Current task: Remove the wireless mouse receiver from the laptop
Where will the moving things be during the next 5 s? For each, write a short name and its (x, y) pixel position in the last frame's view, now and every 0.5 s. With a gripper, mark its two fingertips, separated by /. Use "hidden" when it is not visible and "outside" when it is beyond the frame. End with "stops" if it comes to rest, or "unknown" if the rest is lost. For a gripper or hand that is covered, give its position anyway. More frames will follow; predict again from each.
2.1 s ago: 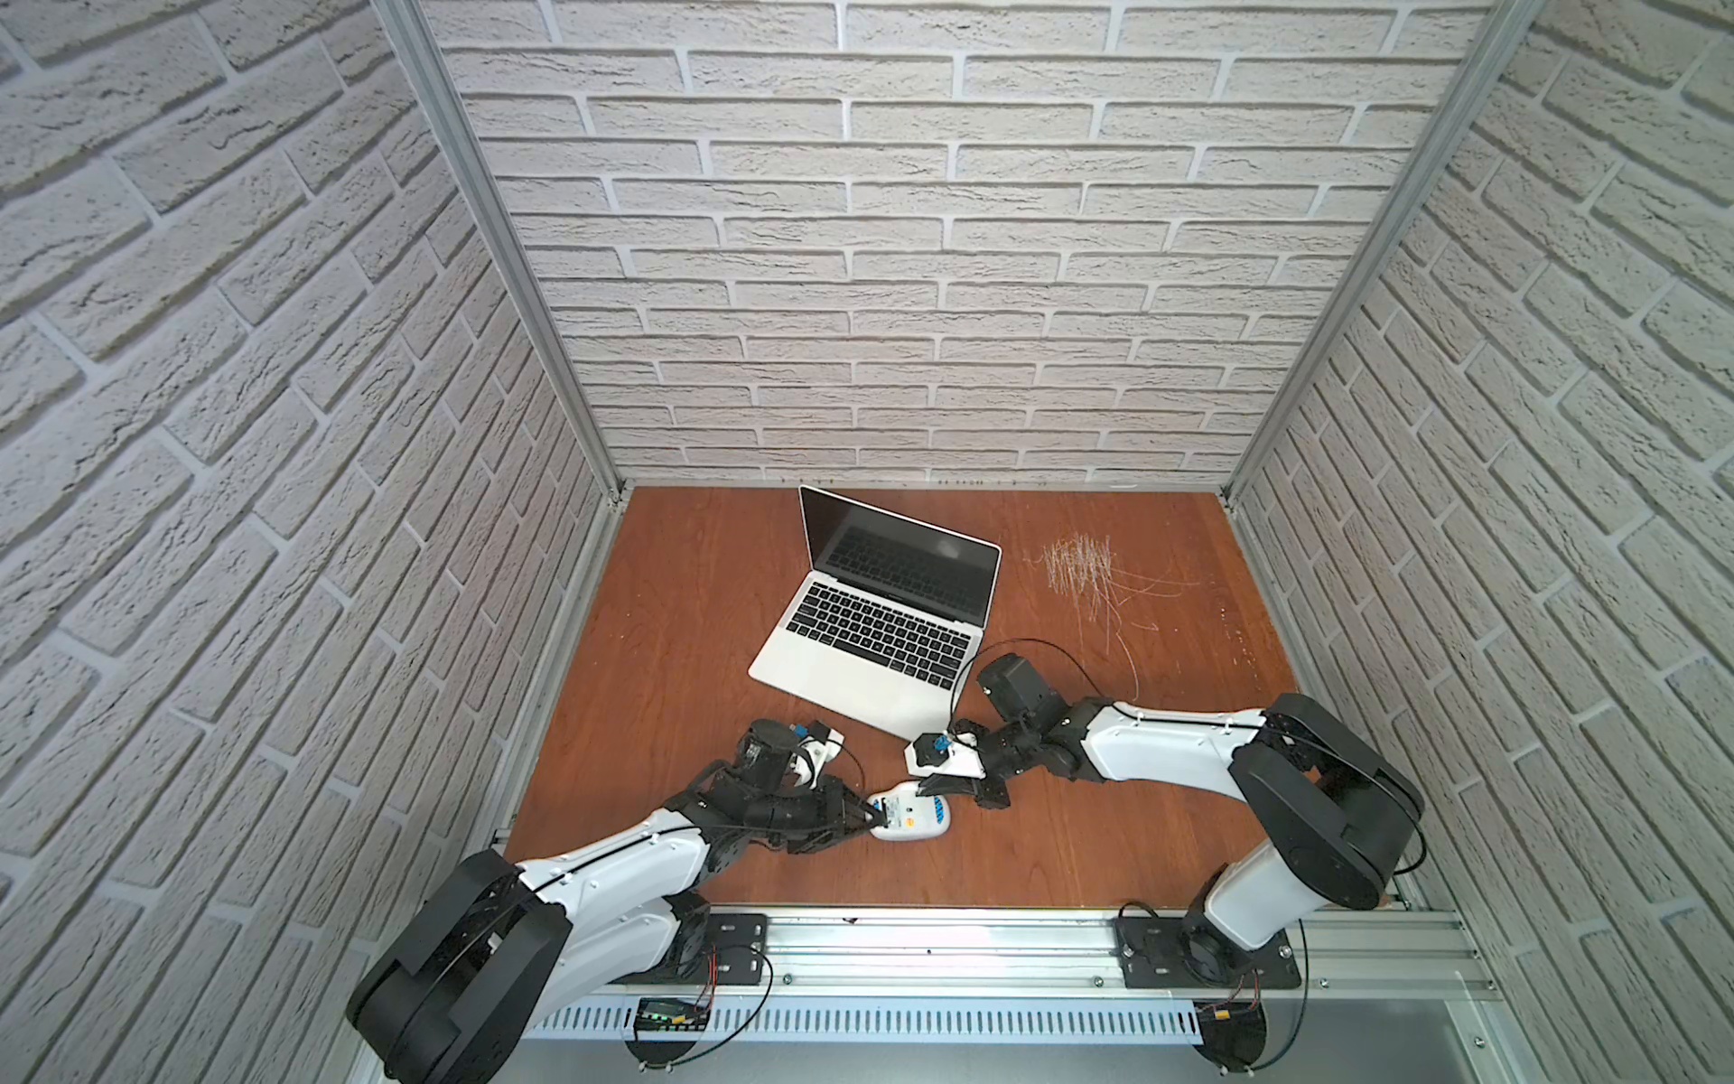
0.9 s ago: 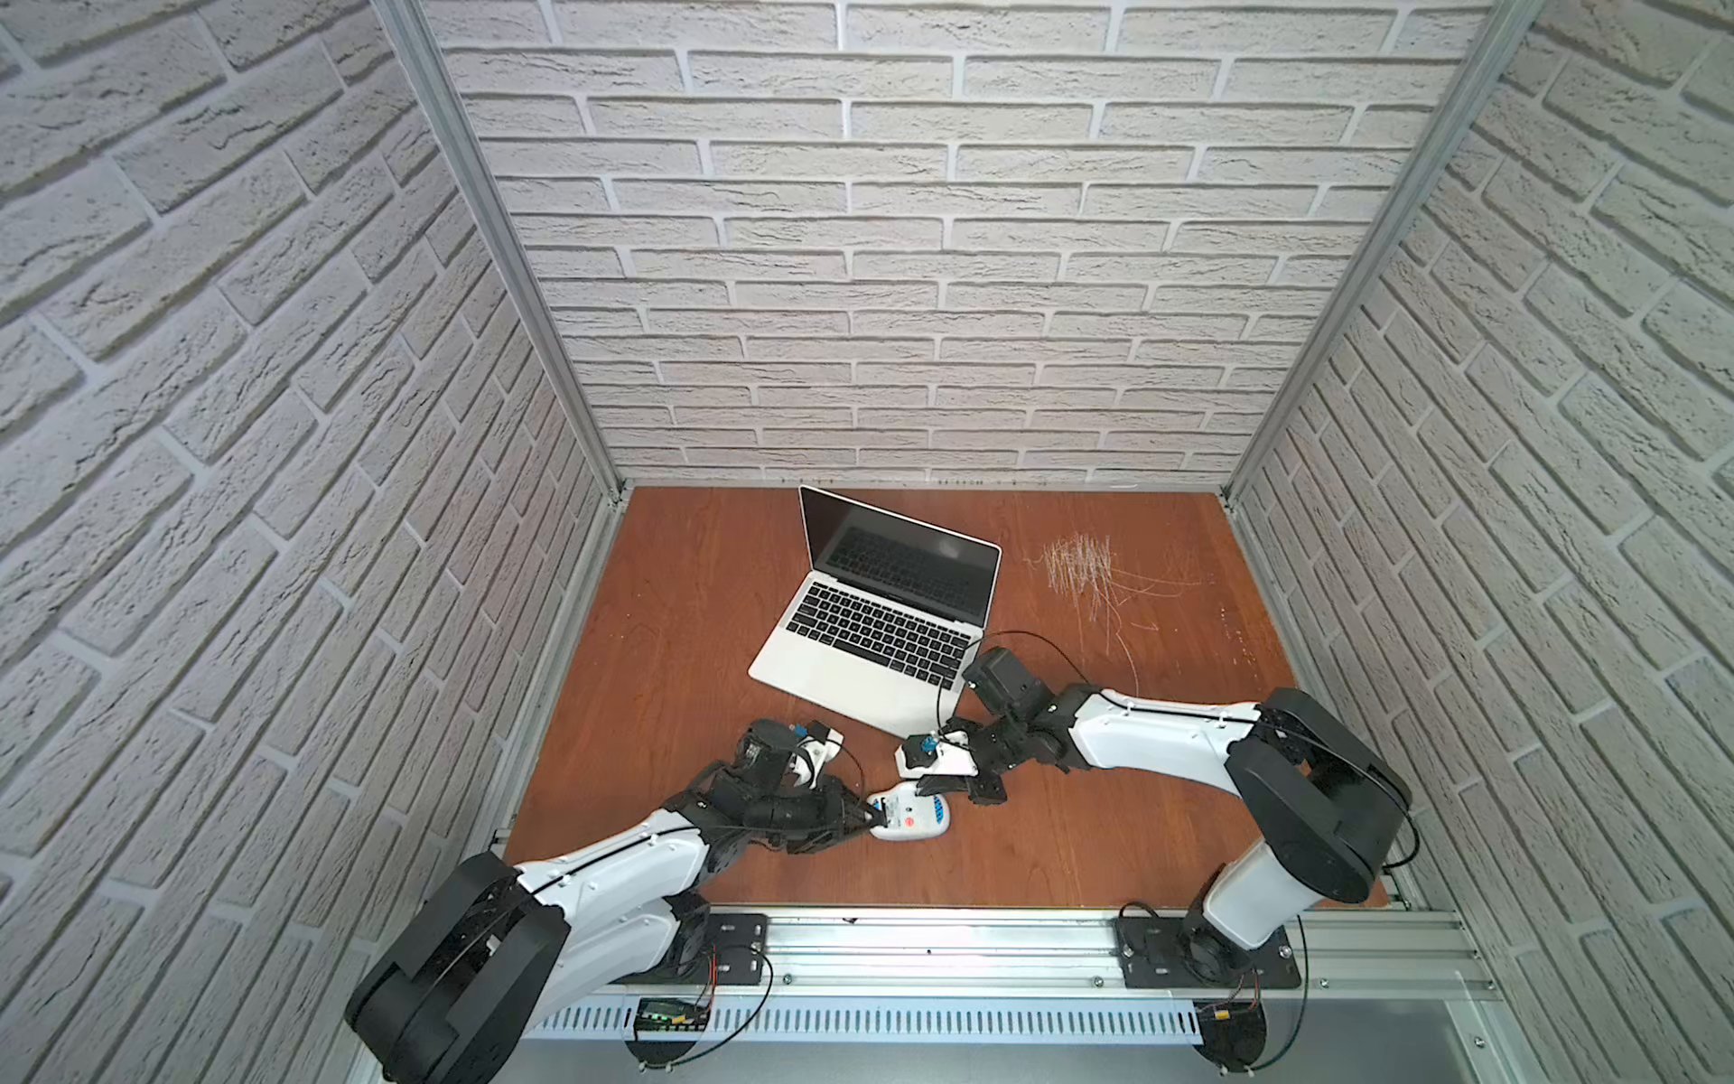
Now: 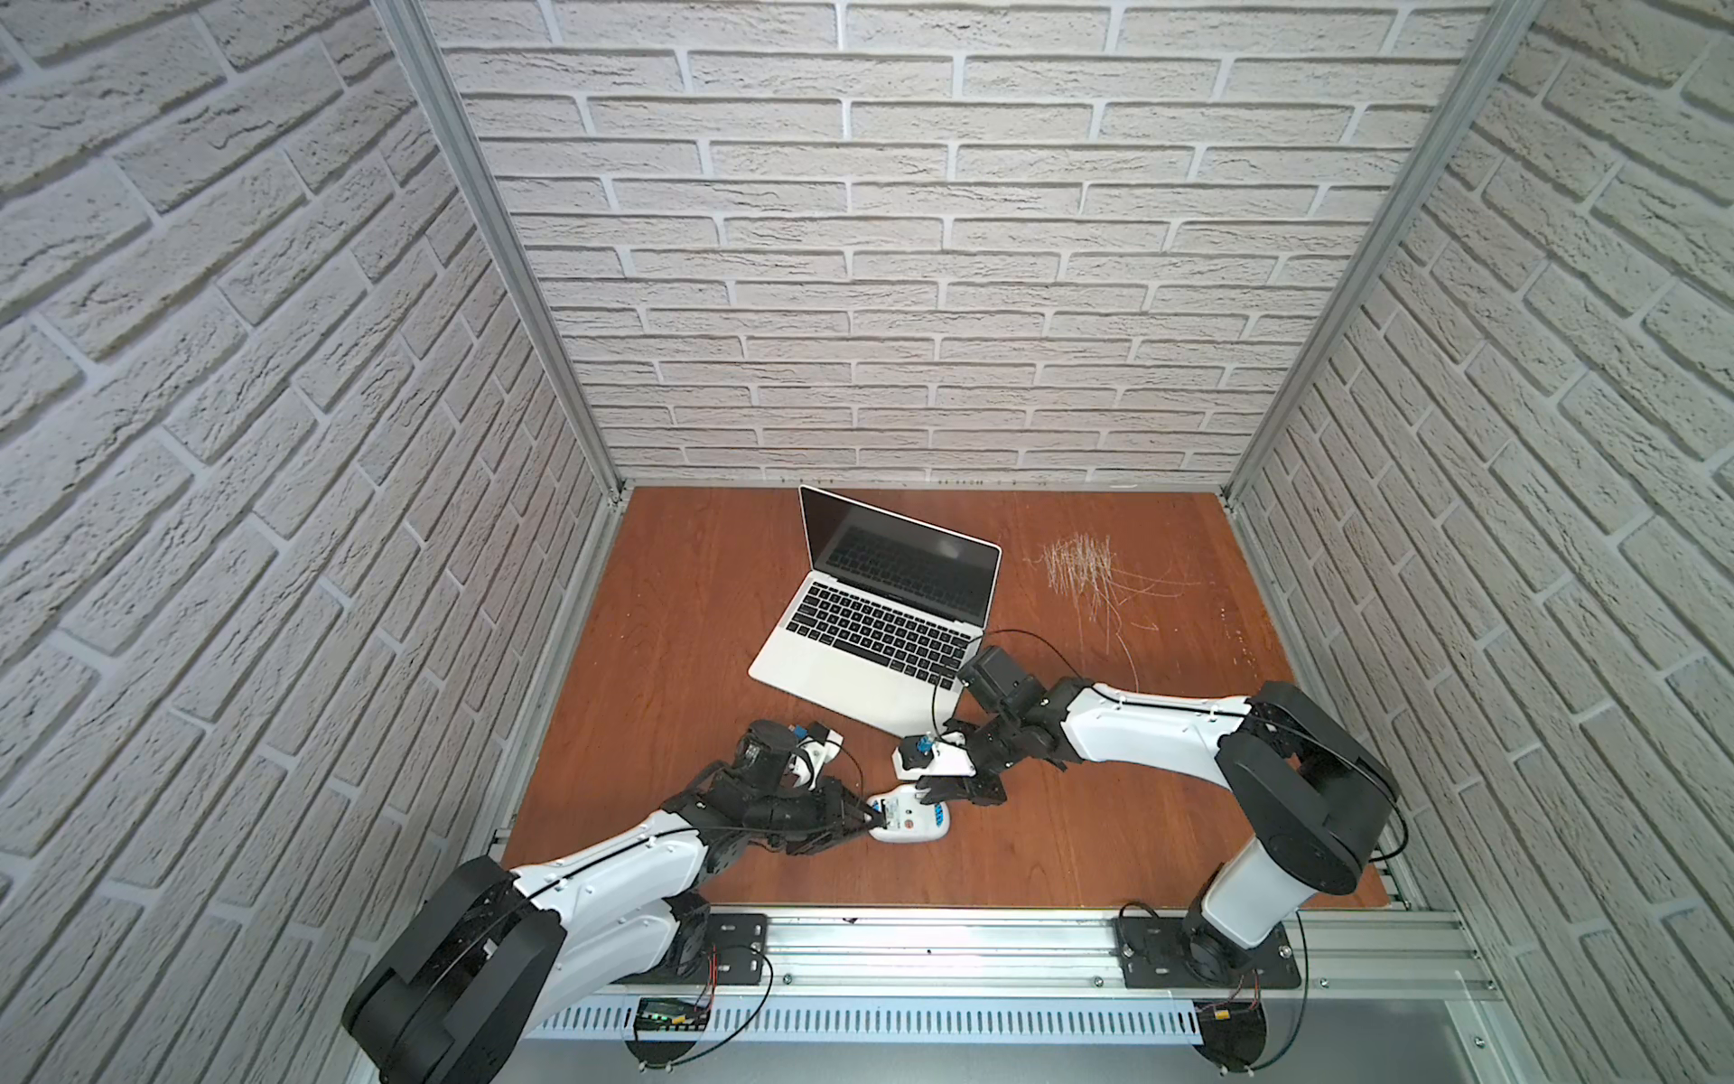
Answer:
white wireless mouse: (908, 813) (908, 813) (908, 813) (908, 813) (908, 813) (908, 813) (907, 813) (905, 813) (903, 803) (910, 770) (910, 772)
left gripper: (883, 824)/(878, 808) (883, 824)/(875, 808) (883, 824)/(875, 808) (883, 824)/(875, 808) (883, 824)/(875, 808) (883, 824)/(875, 808) (882, 823)/(874, 807) (881, 821)/(872, 805) (878, 814)/(870, 798) (881, 786)/(870, 772) (881, 786)/(870, 772)
right gripper: (918, 799)/(916, 783) (935, 789)/(937, 780) (935, 756)/(932, 748) (929, 786)/(927, 780) (924, 791)/(921, 783) (921, 797)/(918, 789) (918, 797)/(916, 789) (918, 797)/(916, 789) (939, 785)/(936, 777) (956, 770)/(954, 759) (956, 734)/(956, 726)

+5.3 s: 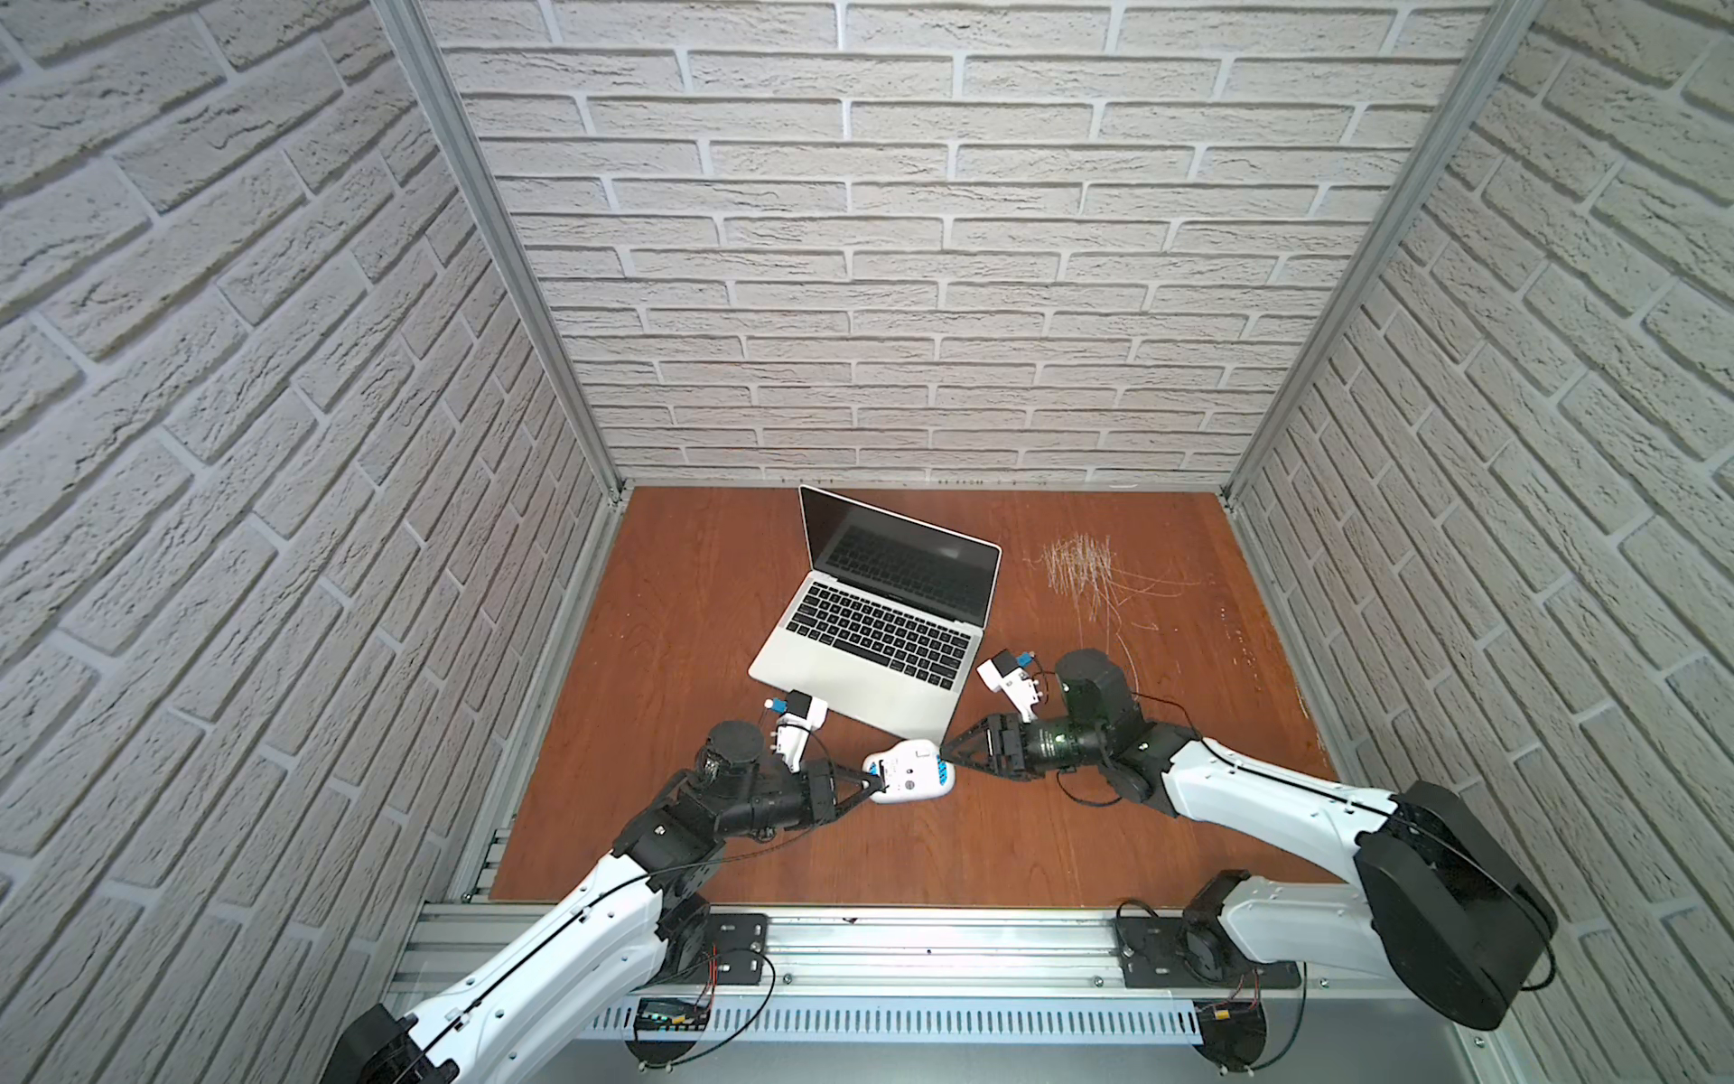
white wireless mouse: (910, 772) (909, 767) (911, 761) (953, 740) (1008, 715) hidden hidden hidden hidden hidden (1000, 748)
left gripper: (881, 786)/(870, 772) (875, 784)/(866, 769) (876, 783)/(866, 767) (867, 783)/(850, 763) (853, 783)/(826, 759) (830, 774)/(807, 754) (816, 770)/(794, 751) (816, 770)/(794, 751) (816, 768)/(792, 749) (789, 729)/(759, 713) (741, 673)/(703, 664)
right gripper: (943, 759)/(943, 748) (923, 760)/(921, 748) (914, 760)/(911, 746) (957, 747)/(946, 728) (1013, 732)/(992, 705) (971, 776)/(950, 756) (955, 796)/(934, 776) (965, 804)/(942, 783) (968, 806)/(940, 781) (1028, 751)/(1021, 730) (1118, 680)/(1141, 668)

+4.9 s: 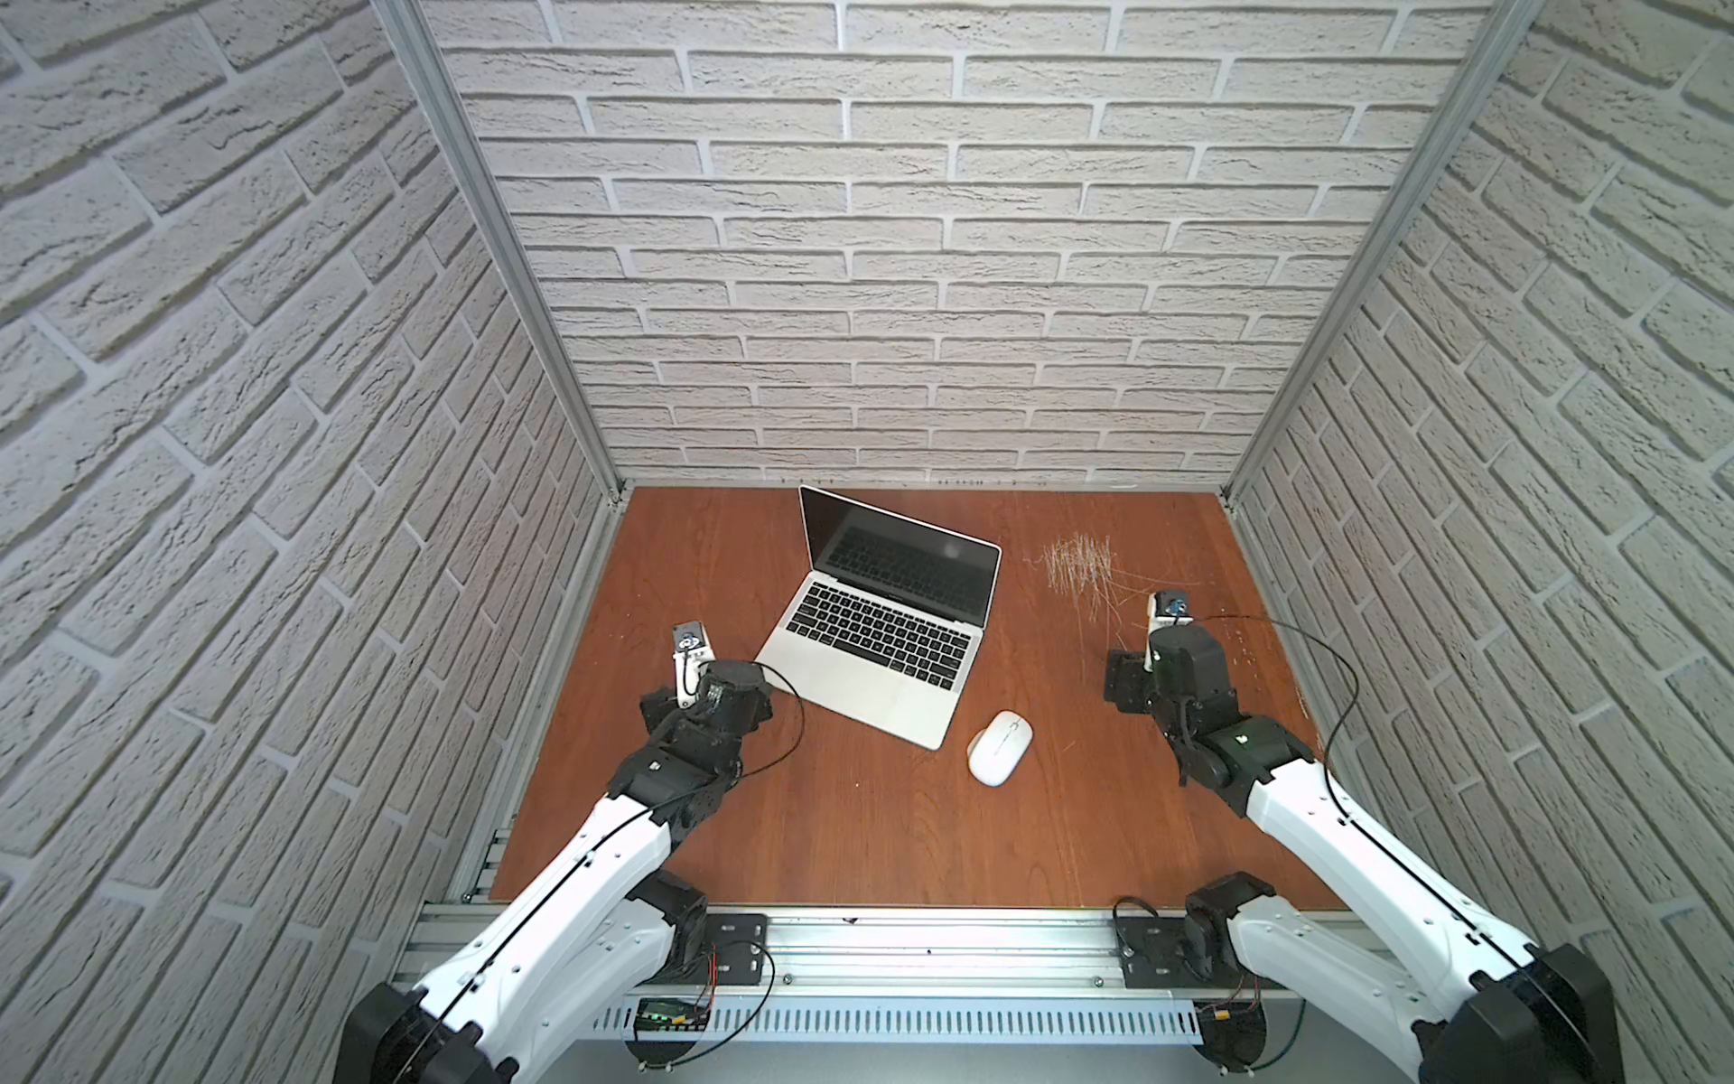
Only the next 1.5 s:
left gripper: (753, 677)/(715, 667) (712, 660)/(674, 655) (716, 649)/(678, 646) (729, 642)/(691, 640)
right gripper: (1114, 680)/(1135, 667) (1129, 673)/(1156, 666) (1127, 651)/(1157, 653) (1119, 637)/(1149, 640)

